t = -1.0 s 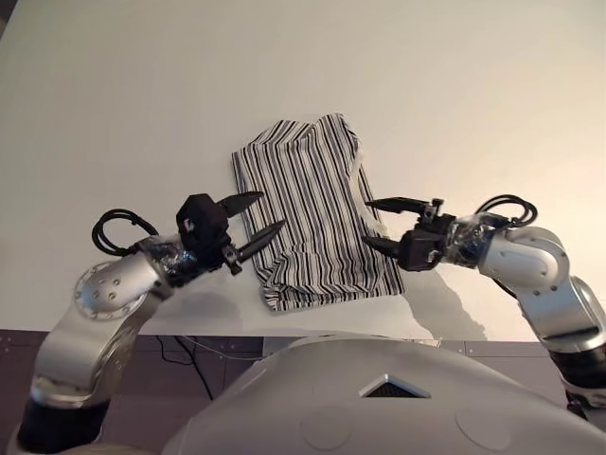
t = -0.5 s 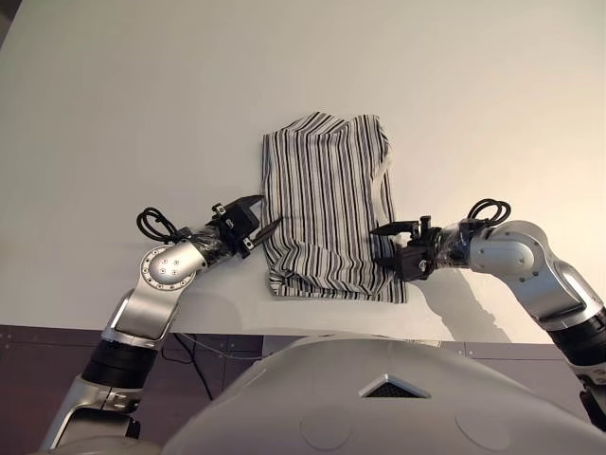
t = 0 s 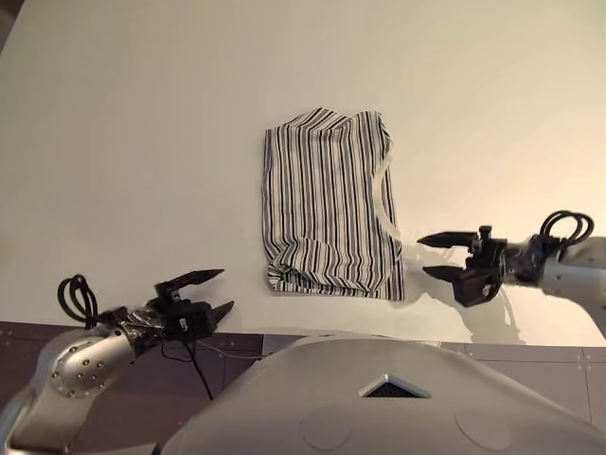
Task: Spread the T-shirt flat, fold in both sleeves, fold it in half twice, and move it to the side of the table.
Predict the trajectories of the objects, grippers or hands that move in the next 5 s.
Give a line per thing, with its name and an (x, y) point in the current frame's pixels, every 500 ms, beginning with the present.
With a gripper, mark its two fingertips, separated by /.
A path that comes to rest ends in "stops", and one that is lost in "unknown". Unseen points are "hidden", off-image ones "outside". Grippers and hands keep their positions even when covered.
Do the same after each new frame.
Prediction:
black-and-white striped T-shirt: (330, 206) (328, 206) (328, 206) (329, 213) (329, 199) (325, 163) (326, 156) (367, 148) (531, 116) stops
left gripper: (224, 270)/(234, 301) (270, 265)/(268, 296) (288, 272)/(282, 290) (278, 270)/(276, 279) (280, 199)/(279, 206) (264, 125)/(267, 129) (187, 104)/(199, 100) (156, 89)/(167, 82) (126, 78)/(140, 71) (142, 15)/(163, 12) (216, 0)/(265, 0)
right gripper: (417, 241)/(421, 269) (387, 256)/(397, 277) (374, 269)/(382, 278) (384, 273)/(387, 281) (386, 200)/(387, 208) (376, 122)/(372, 134) (333, 92)/(321, 112) (372, 129)/(360, 140) (521, 89)/(500, 95) (434, 15)/(394, 16) (424, 0)/(383, 0)

